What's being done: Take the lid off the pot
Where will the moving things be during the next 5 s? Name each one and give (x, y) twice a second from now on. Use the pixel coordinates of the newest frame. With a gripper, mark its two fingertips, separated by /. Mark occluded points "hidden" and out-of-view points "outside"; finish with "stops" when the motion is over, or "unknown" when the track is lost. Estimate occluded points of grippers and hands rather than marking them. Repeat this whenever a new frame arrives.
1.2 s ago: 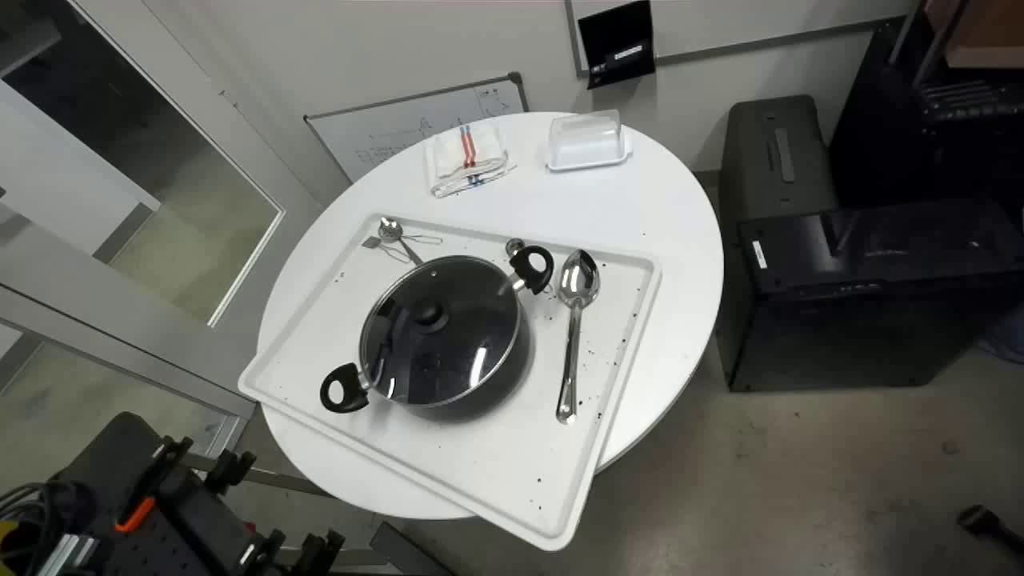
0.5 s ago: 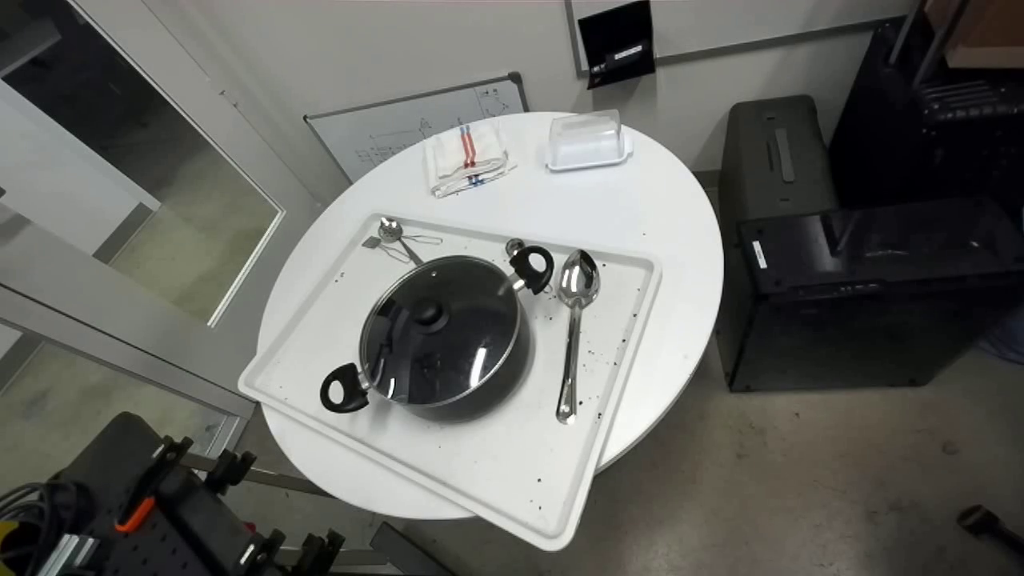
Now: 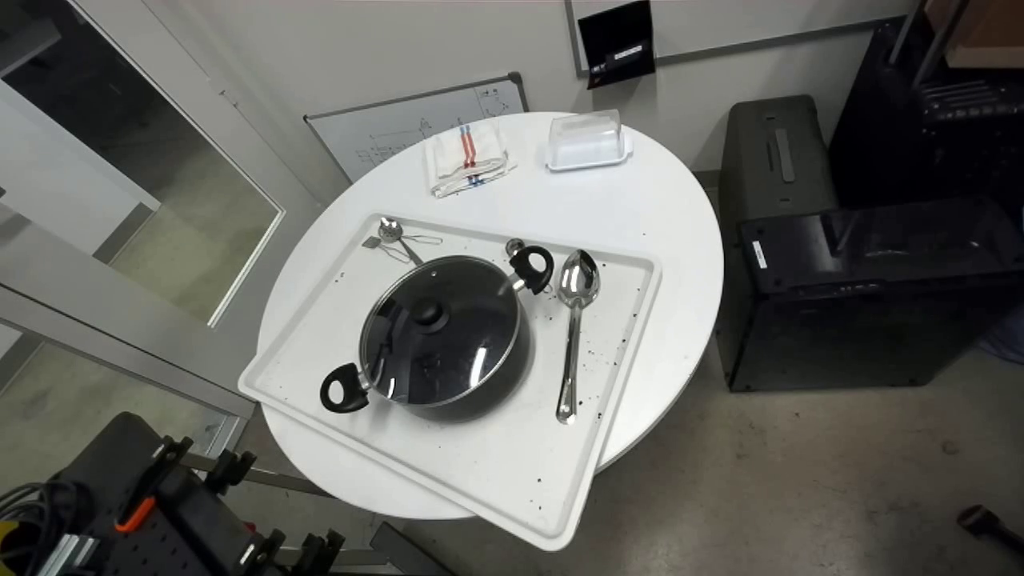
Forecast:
glass pot lid with black knob: (440, 330) (440, 330) (440, 330) (440, 330) (440, 330) (440, 330) (440, 330) (440, 330) (442, 331) (438, 325) (421, 306)
gripper: outside outside (106, 157)/(67, 160) (249, 208)/(215, 193) (337, 260)/(312, 231) (387, 300)/(367, 265) (416, 330)/(401, 292) (434, 337)/(421, 298) (436, 325)/(429, 305) (435, 324)/(428, 304) (414, 298)/(406, 279)

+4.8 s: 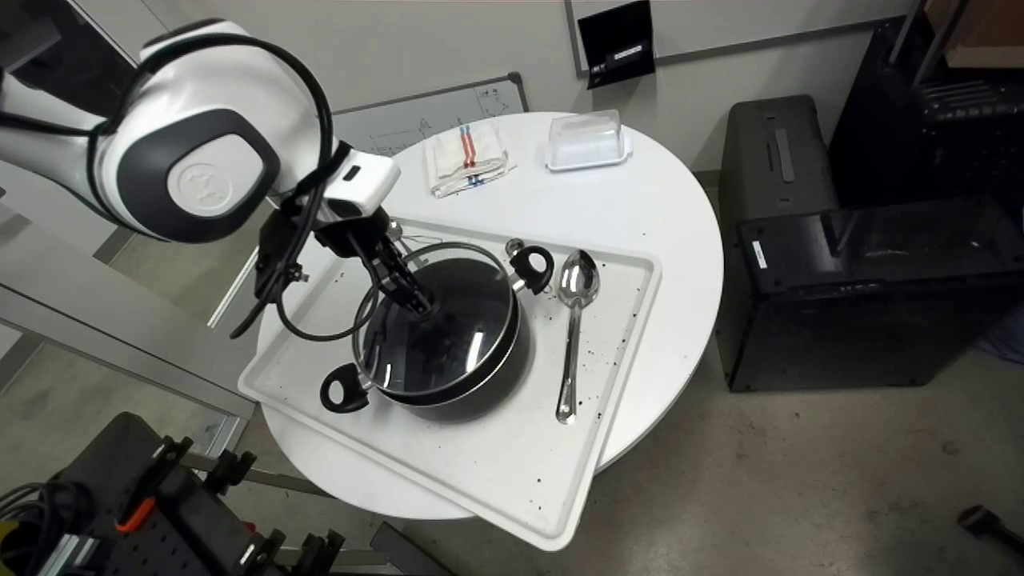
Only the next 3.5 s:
glass pot lid with black knob: (434, 318) (400, 292) (358, 280) (318, 276) (304, 281) (318, 292) (337, 302) (354, 311)
gripper: (426, 312)/(419, 292) (394, 283)/(385, 267) (353, 270)/(342, 257) (312, 264)/(299, 256) (299, 266)/(285, 261) (314, 282)/(300, 277) (339, 291)/(325, 286) (354, 301)/(340, 296)

